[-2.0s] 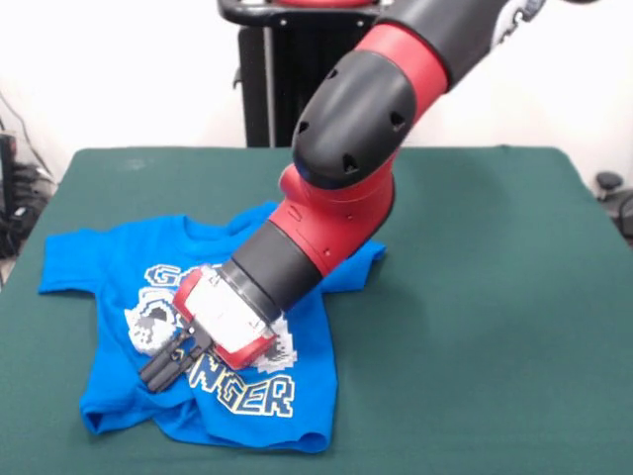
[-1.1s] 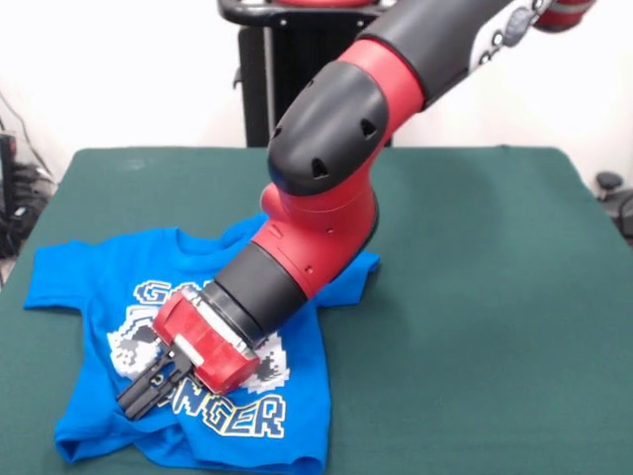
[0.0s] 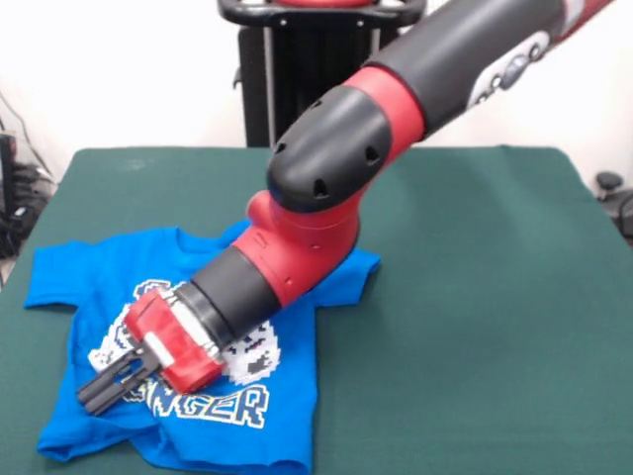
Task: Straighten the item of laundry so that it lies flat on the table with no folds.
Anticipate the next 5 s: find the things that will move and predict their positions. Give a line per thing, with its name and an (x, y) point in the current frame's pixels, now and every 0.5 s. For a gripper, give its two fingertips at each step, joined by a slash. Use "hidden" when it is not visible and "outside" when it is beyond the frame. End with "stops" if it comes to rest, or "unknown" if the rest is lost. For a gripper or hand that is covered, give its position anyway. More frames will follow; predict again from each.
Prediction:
gripper: (86, 405)/(86, 405) (45, 427)/(45, 427) (58, 401)/(58, 401) (57, 375)/(57, 375) (110, 394)/(110, 394) (153, 389)/(153, 389) (166, 378)/(166, 378) (179, 399)/(179, 399) (179, 370)/(179, 370) (193, 319)/(193, 319) (233, 328)/(233, 328)

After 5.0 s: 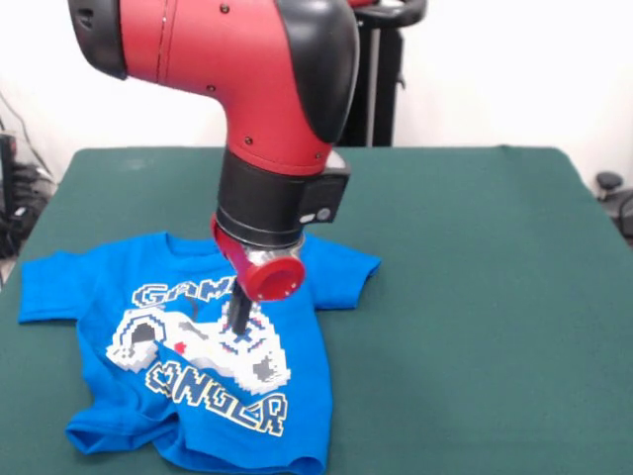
blue printed T-shirt: (201, 344) (201, 344) (201, 344) (202, 342) (205, 339) (239, 329) (299, 311) (387, 281) (423, 261) (409, 272) (376, 314)
gripper: (233, 328)/(233, 328) (266, 324)/(266, 324) (263, 319)/(263, 319) (262, 322)/(262, 322) (266, 317)/(266, 317) (298, 308)/(298, 308) (364, 292)/(364, 292) (448, 248)/(448, 248) (474, 231)/(474, 231) (430, 249)/(430, 249) (369, 275)/(369, 275)

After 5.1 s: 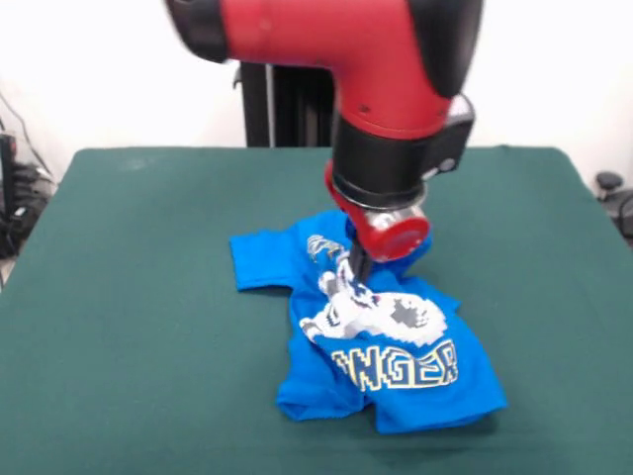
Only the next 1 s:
gripper: (360, 274)/(360, 274) (340, 282)/(340, 282) (358, 323)/(358, 323)

